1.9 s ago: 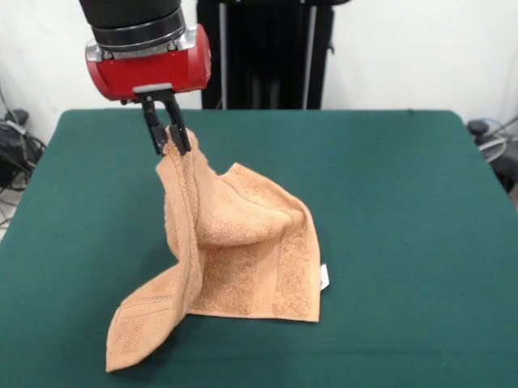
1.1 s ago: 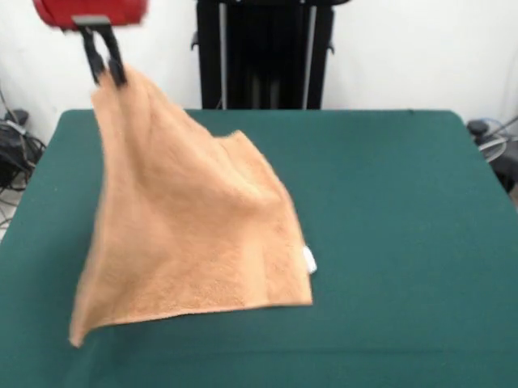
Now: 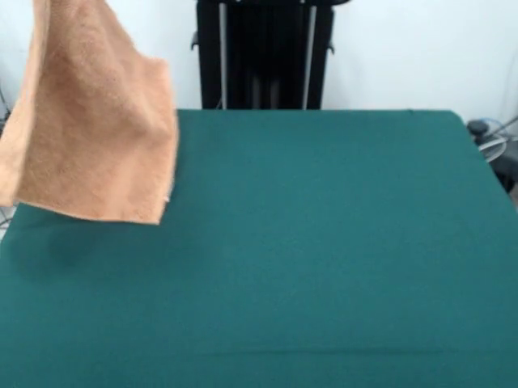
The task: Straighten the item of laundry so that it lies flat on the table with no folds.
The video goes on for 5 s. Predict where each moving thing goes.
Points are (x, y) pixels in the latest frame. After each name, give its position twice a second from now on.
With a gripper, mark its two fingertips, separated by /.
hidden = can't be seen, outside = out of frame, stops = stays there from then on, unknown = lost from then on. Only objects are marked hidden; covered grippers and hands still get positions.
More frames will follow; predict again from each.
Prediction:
orange towel: (91, 125) (99, 36) (92, 16) (107, 53) (116, 104) (144, 131) (173, 129) (238, 115) (286, 119) (276, 119) (327, 99)

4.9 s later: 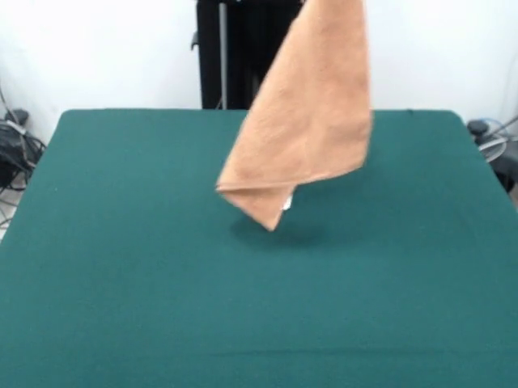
orange towel: (304, 112) (418, 50) (398, 71) (412, 102) (400, 117) (379, 121) (341, 124) (245, 123) (109, 120) (75, 133) (80, 172)
gripper: outside outside outside outside outside outside outside outside outside (63, 34)/(62, 34) (142, 90)/(141, 90)

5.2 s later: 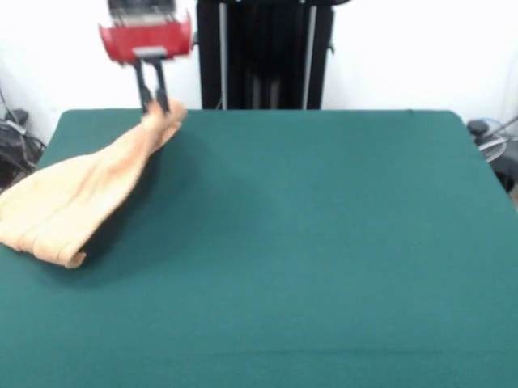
orange towel: (81, 191) (139, 207) (223, 207) (316, 205) (325, 202) (322, 197) (322, 194) (323, 203) (329, 220) stops
gripper: (167, 120)/(167, 120) (240, 149)/(239, 149) (323, 115)/(322, 115) (406, 98)/(406, 98) (409, 93)/(408, 94) (403, 82)/(402, 82) (392, 79)/(391, 79) (397, 79)/(368, 80) (389, 80)/(357, 80) (364, 78)/(331, 78) (237, 120)/(203, 121)

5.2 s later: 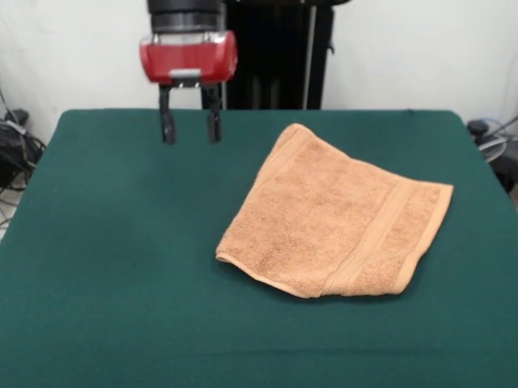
gripper: (218, 133)/(185, 134) (239, 158)/(206, 161) (283, 141)/(248, 144) (299, 137)/(263, 142) (298, 181)/(265, 186) (263, 186)/(233, 188) (246, 183)/(217, 184) (272, 175)/(244, 176) (278, 172)/(249, 173) (258, 197)/(230, 197) (249, 213)/(222, 213)

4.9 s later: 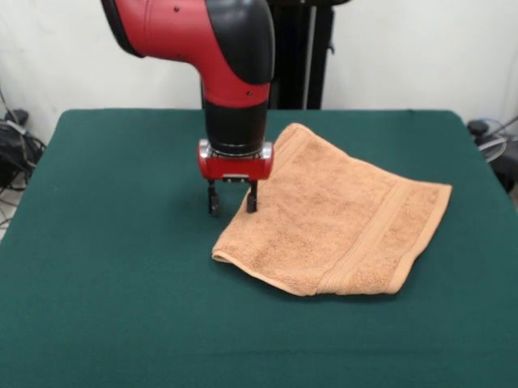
orange towel: (326, 219) (326, 219) (325, 219) (324, 219) (319, 219) (299, 222) (281, 227) (269, 227) (267, 224) (247, 222) (220, 224)
gripper: (249, 213)/(222, 213) (249, 213)/(222, 213) (243, 213)/(243, 213) (243, 213)/(243, 213) (240, 211)/(240, 211) (216, 211)/(216, 211) (203, 214)/(203, 214) (189, 205)/(189, 205) (197, 182)/(197, 182) (181, 171)/(181, 171) (150, 164)/(150, 164)

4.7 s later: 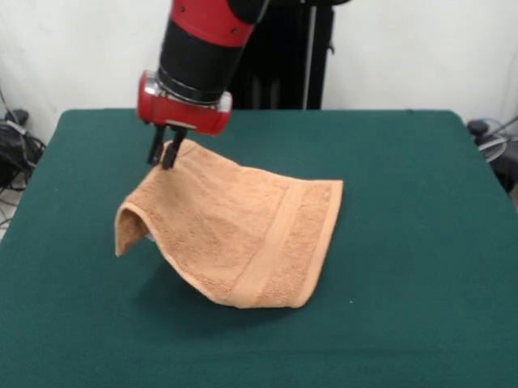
orange towel: (229, 222) (214, 225) (202, 227) (199, 230) stops
gripper: (163, 167)/(163, 167) (145, 163)/(145, 163) (139, 163)/(120, 159) (136, 164)/(104, 157) (147, 172)/(114, 166) (134, 240)/(104, 237) (134, 256)/(104, 254) stops

